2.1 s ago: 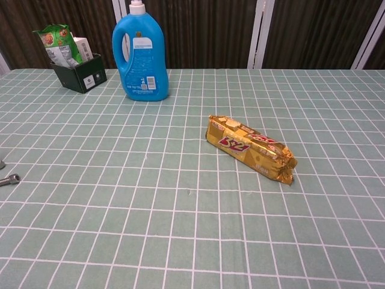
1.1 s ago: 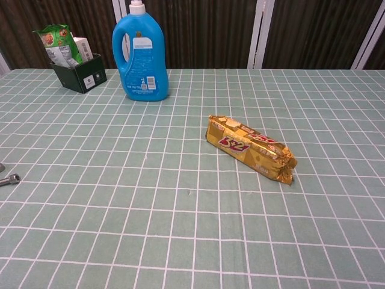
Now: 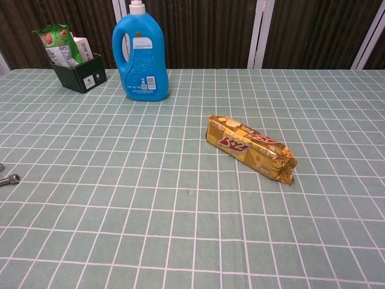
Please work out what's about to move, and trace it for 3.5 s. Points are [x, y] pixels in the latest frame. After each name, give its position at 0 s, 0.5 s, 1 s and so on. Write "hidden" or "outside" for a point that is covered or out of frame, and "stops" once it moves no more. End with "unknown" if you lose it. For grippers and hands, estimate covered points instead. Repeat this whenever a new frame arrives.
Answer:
silver socket-head bolt: [8, 181] [9, 179] [9, 179] [10, 175] [11, 170] [12, 174] [12, 177] [15, 177]

